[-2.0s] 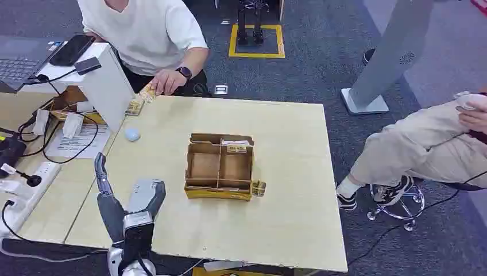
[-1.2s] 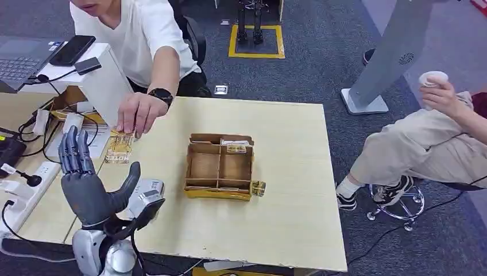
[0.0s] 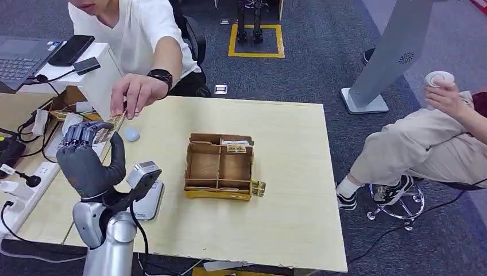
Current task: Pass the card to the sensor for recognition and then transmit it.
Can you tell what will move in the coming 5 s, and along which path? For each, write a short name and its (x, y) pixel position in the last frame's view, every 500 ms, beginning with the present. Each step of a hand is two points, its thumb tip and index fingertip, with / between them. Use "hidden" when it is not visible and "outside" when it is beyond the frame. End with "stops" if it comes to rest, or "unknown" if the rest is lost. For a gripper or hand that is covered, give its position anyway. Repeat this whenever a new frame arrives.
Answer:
gold hotel card: (109, 129) (106, 131) (101, 134) (102, 145) (117, 163) (132, 179) (143, 192) (148, 196) (150, 197) (152, 199) (138, 165)
small pale blue ball: (132, 134) (132, 134) (132, 134) (132, 134) (132, 134) (132, 134) (132, 134) (132, 134) (132, 135) (131, 137) (175, 79)
robot hand: (116, 133)/(111, 125) (109, 133)/(105, 127) (101, 136)/(98, 131) (102, 146)/(99, 141) (118, 162)/(116, 158) (133, 180)/(131, 175) (144, 194)/(141, 188) (150, 199)/(147, 193) (154, 202)/(152, 195) (156, 203)/(154, 196) (136, 165)/(129, 161)
human hand with wristwatch on the right: (121, 111)/(114, 115) (162, 124)/(165, 128) (187, 134)/(195, 137) (186, 137)/(195, 140) (186, 138)/(195, 140) (186, 138)/(195, 140) (186, 138)/(195, 140) (186, 138)/(195, 140) (177, 137)/(183, 140) (129, 132)/(126, 143) (172, 74)/(171, 84)
seated bystander's hand: (435, 80)/(425, 89) (437, 107)/(427, 114) (432, 131)/(425, 136) (421, 144)/(419, 149) (417, 147)/(414, 153) (416, 151)/(415, 157) (417, 153)/(412, 160) (417, 154)/(412, 161) (420, 147)/(415, 154) (439, 111)/(434, 114) (454, 73)/(431, 81)

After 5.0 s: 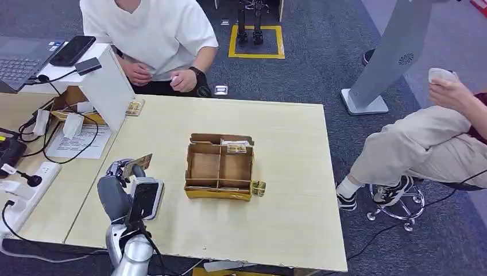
gold hotel card: (138, 165) (133, 127) (149, 104) (162, 91) (145, 94) (137, 101) (136, 104) stops
small pale blue ball: (175, 79) (212, 59) (212, 65) hidden hidden hidden hidden hidden (165, 52) (149, 61) (143, 69)
robot hand: (136, 165)/(129, 161) (132, 131)/(120, 124) (143, 116)/(126, 105) (161, 119)/(128, 95) (169, 134)/(124, 102) (178, 167)/(136, 122) (196, 200)/(164, 144) (210, 211)/(194, 159) (215, 213)/(211, 166) (215, 209)/(212, 165) (215, 207)/(211, 165)
human hand with wristwatch on the right: (172, 74)/(171, 84) (208, 62)/(213, 66) (208, 67)/(211, 72) (204, 65)/(207, 70) (199, 62)/(203, 66) (198, 60)/(202, 65) (199, 60)/(203, 64) (188, 55)/(192, 63) (162, 43)/(167, 61) (147, 7)/(144, 11) (161, 56)/(164, 60)
human hand on the left: (148, 68)/(151, 75) (139, 117)/(145, 146) (149, 101)/(151, 112) (162, 87)/(159, 95) (148, 85)/(143, 92) (142, 90)/(142, 94) (139, 94)/(145, 95) (142, 82)/(146, 86) (167, 47)/(165, 59) (152, 56)/(151, 67) (147, 64)/(145, 75)
seated bystander's hand: (454, 73)/(431, 81) (432, 55)/(410, 63) (432, 60)/(408, 68) (455, 71)/(433, 76) (482, 87)/(468, 90) (484, 94)/(476, 103) (479, 90)/(468, 101) (470, 89)/(457, 95) (459, 92)/(446, 99) (444, 97)/(433, 103) (434, 99)/(423, 106)

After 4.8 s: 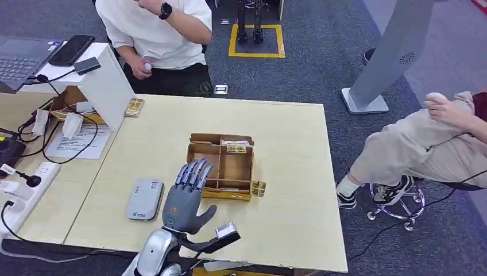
gold hotel card: (230, 189) (230, 189) (234, 197) (238, 204) (239, 206) (240, 207) (240, 207) (240, 207) (238, 207) (229, 199) (221, 195)
gold hotel card: hidden hidden hidden hidden hidden (214, 198) (214, 195) (215, 194) (214, 193) (206, 186) (199, 182)
divided cardboard box: (219, 167) (220, 168) (227, 174) (233, 180) (234, 181) (234, 181) (234, 181) (234, 181) (233, 182) (227, 175) (221, 171)
small pale blue ball: (147, 67) (138, 72) (139, 73) (140, 74) stops
robot hand: (215, 206)/(211, 163) (216, 209)/(212, 167) (215, 206)/(212, 166) (213, 203)/(211, 164) (214, 201)/(213, 174) (214, 200)/(216, 187) (215, 202)/(212, 172) (209, 193)/(196, 154) (208, 194)/(196, 154) (210, 199)/(202, 159) (210, 202)/(205, 163)
human hand with wristwatch on the right: (141, 1)/(139, 4) (192, 138)/(202, 143) (198, 144)/(210, 148) (204, 150)/(218, 153) (205, 152)/(219, 154) (205, 152)/(219, 155) (205, 152)/(219, 155) (205, 152)/(219, 155) (203, 150)/(218, 151) (197, 142)/(210, 142) (191, 140)/(204, 139)
human hand on the left: (151, 60)/(150, 73) (142, 69)/(138, 78) (144, 71)/(139, 80) (145, 72)/(140, 81) stops
seated bystander's hand: (437, 98)/(426, 104) (429, 101)/(419, 108) (428, 102)/(418, 109) (428, 103)/(417, 110) (428, 104)/(417, 110) (428, 104)/(416, 111) (436, 101)/(421, 108) (435, 101)/(421, 108) (435, 102)/(421, 109) stops

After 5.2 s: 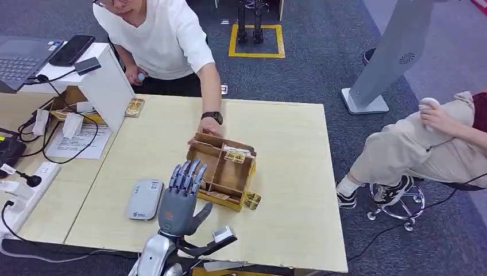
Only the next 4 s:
gold hotel card: (218, 196) (217, 200) (215, 204) (215, 203) (214, 202) (215, 201) (214, 192) (202, 171) (177, 134)
gold hotel card: (197, 183) hidden hidden hidden hidden hidden (187, 185) stops
divided cardboard box: (220, 172) (219, 176) (218, 179) stops
robot hand: (210, 204)/(205, 165) (212, 209)/(211, 171) (214, 214)/(215, 176) (214, 212)/(215, 182) (211, 204)/(213, 198) (211, 203)/(211, 197) (208, 193)/(206, 186) (193, 173)/(191, 166) (169, 137)/(164, 130)
human hand with wristwatch on the right: (189, 143)/(204, 140) (195, 143)/(209, 145) (199, 143)/(213, 150) (200, 143)/(213, 151) (200, 145)/(214, 152) (199, 144)/(215, 152) (195, 133)/(215, 141) (190, 107)/(196, 123) (177, 108)/(181, 123)
seated bystander's hand: (434, 105)/(420, 112) (431, 106)/(417, 112) (428, 106)/(416, 112) (428, 107)/(416, 113) (429, 106)/(417, 113) (433, 102)/(420, 109) (438, 86)/(422, 92) (426, 68)/(407, 73) (413, 60)/(393, 66)

